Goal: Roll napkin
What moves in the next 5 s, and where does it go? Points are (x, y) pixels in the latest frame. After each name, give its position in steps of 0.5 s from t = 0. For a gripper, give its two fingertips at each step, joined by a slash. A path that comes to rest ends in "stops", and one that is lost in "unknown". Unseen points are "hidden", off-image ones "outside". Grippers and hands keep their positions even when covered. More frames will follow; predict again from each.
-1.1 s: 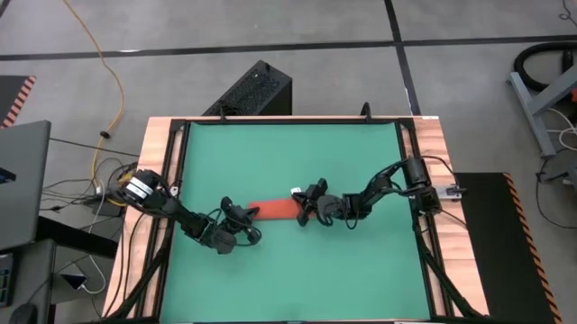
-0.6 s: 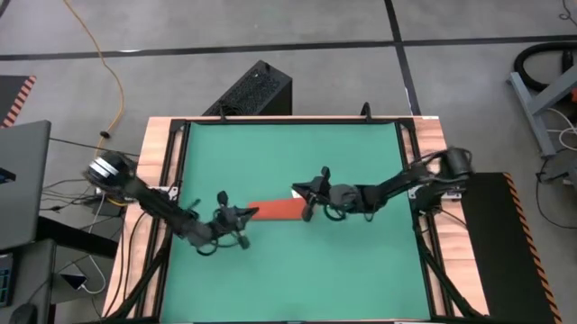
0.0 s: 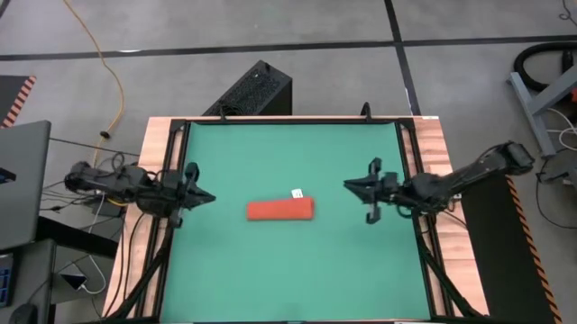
robot's left gripper: (217, 200)/(217, 200) (220, 206)/(220, 206) (226, 205)/(226, 205) (225, 211)/(225, 211) stops
robot's right gripper: (343, 186)/(343, 182) (366, 179)/(366, 175) (361, 186)/(361, 183) (357, 188)/(358, 185) stops

